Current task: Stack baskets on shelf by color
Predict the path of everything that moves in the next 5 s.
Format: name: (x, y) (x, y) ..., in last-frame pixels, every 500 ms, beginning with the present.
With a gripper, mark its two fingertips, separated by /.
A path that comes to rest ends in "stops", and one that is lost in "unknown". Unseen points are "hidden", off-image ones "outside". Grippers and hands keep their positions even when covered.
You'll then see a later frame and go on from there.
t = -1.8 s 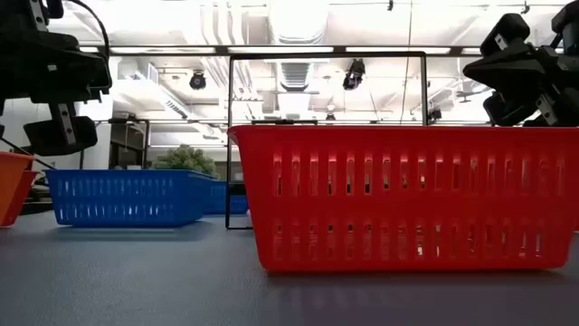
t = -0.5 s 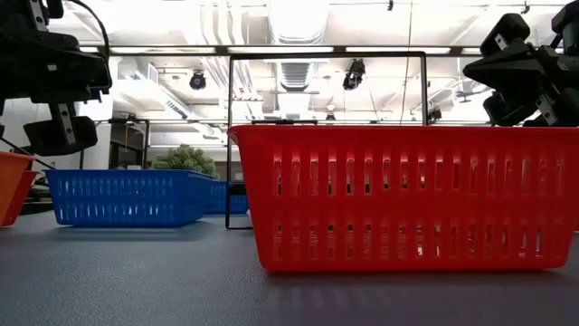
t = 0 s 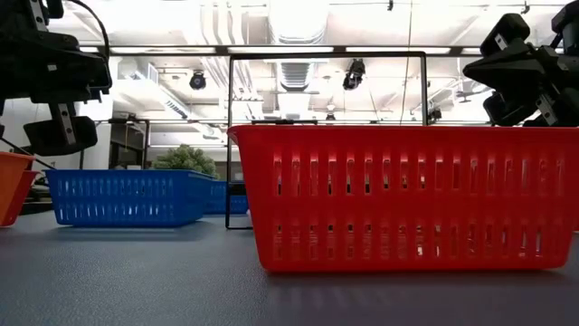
robot's left gripper: (98, 73)/(98, 73) (98, 73)/(98, 73) (102, 57)/(102, 57) outside outside outside outside outside outside outside outside
robot's right gripper: (463, 90)/(463, 90) (463, 90)/(463, 90) (461, 74)/(461, 74) (457, 45)/(457, 45) (464, 78)/(464, 78) (436, 104)/(436, 105) (436, 105)/(436, 105) (436, 107)/(436, 107) (432, 108)/(432, 108) (423, 77)/(423, 77) (400, 36)/(400, 36)

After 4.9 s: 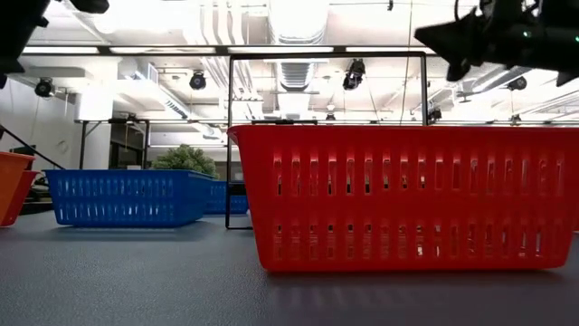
blue slotted plastic basket: (211, 197) (211, 197) (211, 197) (211, 197) (211, 197) (211, 197) (211, 197) (211, 197) (210, 175) (252, 148) (272, 140)
robot's right gripper: (405, 43)/(405, 43) (363, 32)/(363, 32) (279, 38)/(279, 38) (234, 74)/(234, 74) (195, 109)/(200, 112) (200, 157)/(207, 158) (205, 186)/(212, 185) (208, 188)/(209, 187) (205, 159)/(205, 159) (248, 134)/(248, 134) (270, 131)/(270, 131)

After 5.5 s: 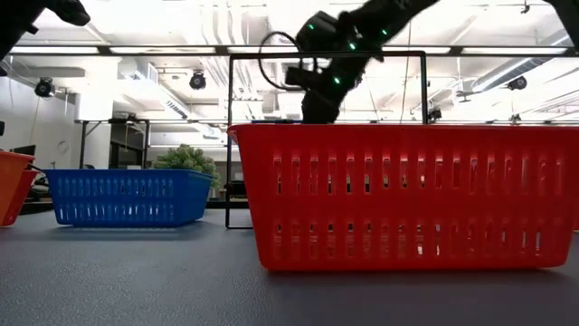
robot's right gripper: (295, 145)/(295, 145) (302, 158)/(302, 158) (303, 159)/(303, 157) (310, 142)/(311, 142) (334, 162)/(334, 162) (334, 161)/(334, 161) (307, 106)/(307, 106) (305, 30)/(305, 30) outside (342, 19)/(342, 19) (356, 9)/(356, 9)

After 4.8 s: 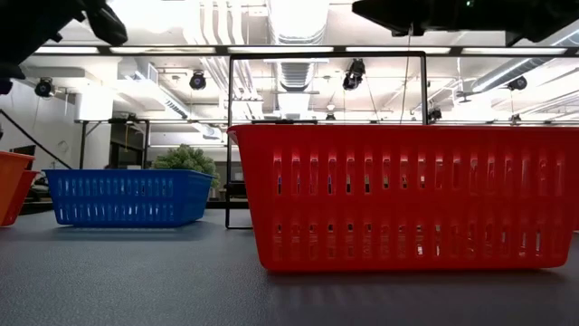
blue slotted plastic basket: (129, 197) (129, 197) (129, 197) (129, 197) (129, 197) (130, 197) (144, 174) (165, 136) (239, 115) (282, 111) (298, 116)
robot's left gripper: outside outside (139, 76)/(139, 76) (109, 140)/(100, 136) (110, 171)/(85, 171) (101, 178)/(89, 179) (82, 172)/(82, 172) (121, 120)/(121, 120) (224, 114)/(224, 114) (263, 107)/(263, 107) (274, 122)/(274, 122)
robot's right gripper: (353, 7)/(353, 7) (357, 12)/(357, 12) (367, 20)/(367, 21) (368, 24)/(367, 29) (369, 27)/(368, 32) (369, 28)/(368, 33) (370, 30)/(368, 35) (383, 29)/(381, 34) (392, 29)/(389, 35) stops

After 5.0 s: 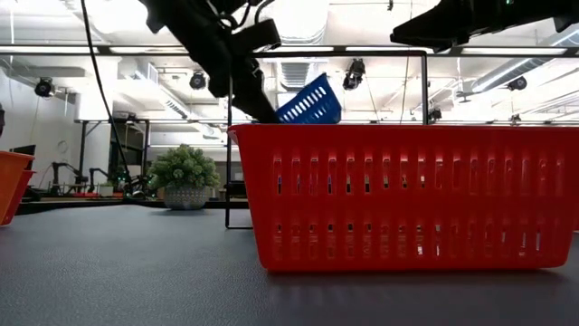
blue slotted plastic basket: (298, 116) hidden hidden hidden hidden hidden hidden hidden (295, 139) (296, 117) (306, 130)
robot's left gripper: (274, 122)/(274, 122) (280, 147)/(280, 148) (267, 112)/(266, 114) (229, 145)/(229, 145) (246, 88)/(246, 88) (230, 28)/(230, 28) (209, 18)/(209, 18) (197, 19)/(197, 19) stops
robot's right gripper: (393, 31)/(389, 36) (393, 31)/(389, 37) (393, 32)/(389, 38) (392, 35)/(388, 40) (376, 27)/(375, 34) (336, 81)/(335, 87) (307, 131)/(306, 136) (308, 159)/(307, 161) (305, 152)/(305, 152) (296, 95)/(296, 95) (309, 127)/(309, 127)

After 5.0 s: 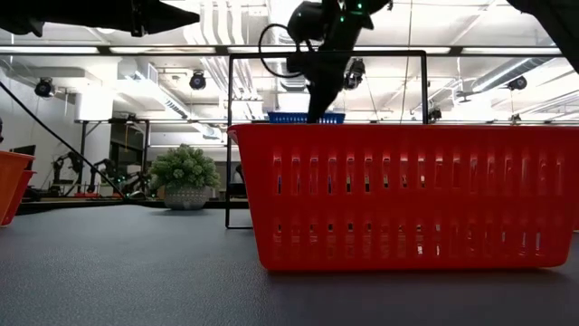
robot's left gripper: (195, 19)/(195, 19) (195, 19)/(195, 19) (195, 19)/(195, 19) (194, 19)/(194, 19) (195, 18)/(195, 18) (194, 18)/(194, 18) (194, 18)/(194, 18) (194, 18)/(194, 18) (194, 10)/(194, 10) (201, 36)/(201, 36) (21, 120)/(21, 120)
robot's right gripper: (309, 127)/(309, 127) (310, 139)/(310, 139) (309, 140)/(309, 140) (308, 142)/(308, 142) (308, 136)/(308, 135) (307, 135)/(307, 135) (310, 141)/(310, 141) (312, 137)/(312, 137) (323, 82)/(323, 82) (348, 47)/(348, 47) (355, 45)/(355, 45)

